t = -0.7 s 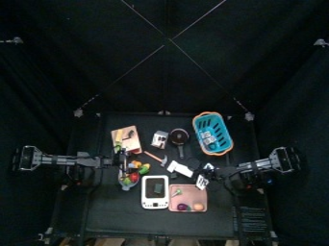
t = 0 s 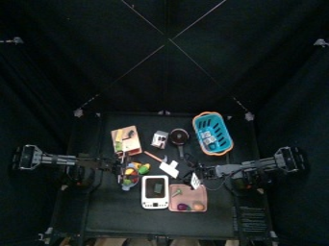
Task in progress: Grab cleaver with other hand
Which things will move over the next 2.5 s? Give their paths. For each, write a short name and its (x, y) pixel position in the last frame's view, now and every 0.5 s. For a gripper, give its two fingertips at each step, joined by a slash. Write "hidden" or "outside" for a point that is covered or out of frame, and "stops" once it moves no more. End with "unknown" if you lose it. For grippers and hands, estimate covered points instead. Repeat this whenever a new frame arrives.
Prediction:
toy cleaver with white blade: (172, 172) (169, 177) stops
robot's left gripper: (144, 166)/(141, 179) (150, 169)/(146, 181) (157, 169)/(153, 181) (161, 168)/(158, 178) (160, 172)/(159, 175) (159, 172)/(158, 175)
robot's right gripper: (180, 183)/(182, 179) (179, 189)/(180, 185) (179, 189)/(180, 185) (179, 190)/(180, 186) (180, 190)/(181, 185) (180, 187)/(182, 178)

